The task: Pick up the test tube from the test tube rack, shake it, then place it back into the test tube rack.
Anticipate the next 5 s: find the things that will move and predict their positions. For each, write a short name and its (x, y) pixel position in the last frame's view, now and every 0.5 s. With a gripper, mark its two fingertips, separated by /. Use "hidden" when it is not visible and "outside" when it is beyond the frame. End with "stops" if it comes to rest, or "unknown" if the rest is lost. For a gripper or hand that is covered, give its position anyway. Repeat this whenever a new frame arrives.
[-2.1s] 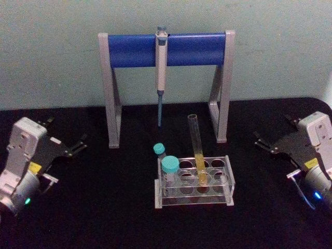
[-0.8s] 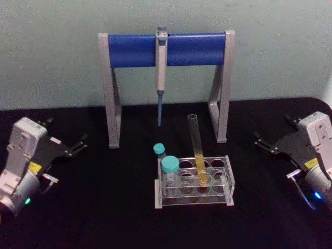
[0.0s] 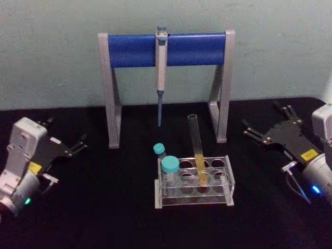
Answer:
glass test tube with yellow liquid: (198, 151) (198, 151) (198, 151) (198, 151) (198, 151) (198, 151) (198, 151) (199, 150) (200, 147) (206, 132) (212, 117)
robot's right gripper: (242, 121)/(272, 103) (212, 127)/(238, 105) (191, 137)/(212, 115) (185, 143)/(206, 122) (185, 146)/(206, 126) (186, 145)/(206, 126) (190, 140)/(201, 129) (194, 137)/(199, 133) (194, 137)/(199, 133) (192, 133)/(197, 128) (202, 111)/(207, 106)

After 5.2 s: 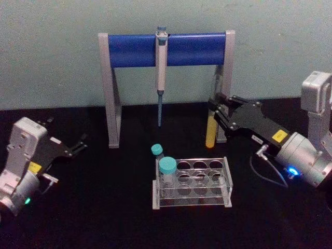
glass test tube with yellow liquid: (215, 110) (215, 103) (206, 112) (224, 126) (226, 115) (217, 111) (216, 122) (224, 127) (216, 118) (212, 120) (224, 127)
robot's right gripper: (214, 98)/(220, 94) (216, 92)/(222, 88) (205, 100)/(210, 95) (224, 115)/(229, 109) (236, 102)/(242, 97) (209, 97)/(214, 92) (213, 111)/(217, 105) (237, 110)/(242, 105) (224, 97)/(230, 92) (206, 107)/(211, 102) (227, 118)/(231, 112)

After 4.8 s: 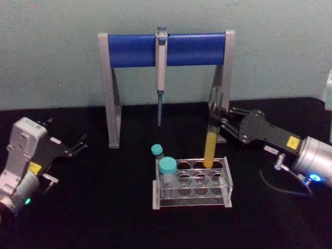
glass test tube with yellow liquid: (213, 128) (237, 126) (227, 112) (211, 116) (207, 123) (205, 129) (204, 135) (202, 139) (199, 145) (198, 149) (196, 152)
robot's right gripper: (214, 115)/(218, 110) (235, 113)/(240, 108) (227, 98)/(233, 93) (208, 103)/(213, 98) (209, 112)/(214, 106) (204, 119)/(209, 114) (202, 123)/(206, 118) (200, 128)/(204, 122) (196, 133)/(201, 128) (194, 138)/(199, 132) (193, 141)/(197, 135)

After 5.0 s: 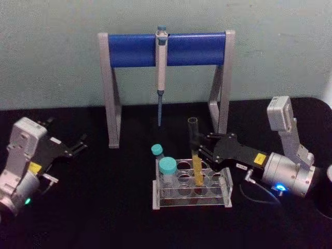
robot's right gripper: (193, 141)/(197, 135) (193, 142)/(197, 137) (193, 142)/(197, 137) (192, 143)/(197, 136) (187, 148)/(201, 130) (186, 151)/(203, 128) (199, 126)/(221, 104) (227, 125)/(255, 111) (235, 140)/(262, 129) stops

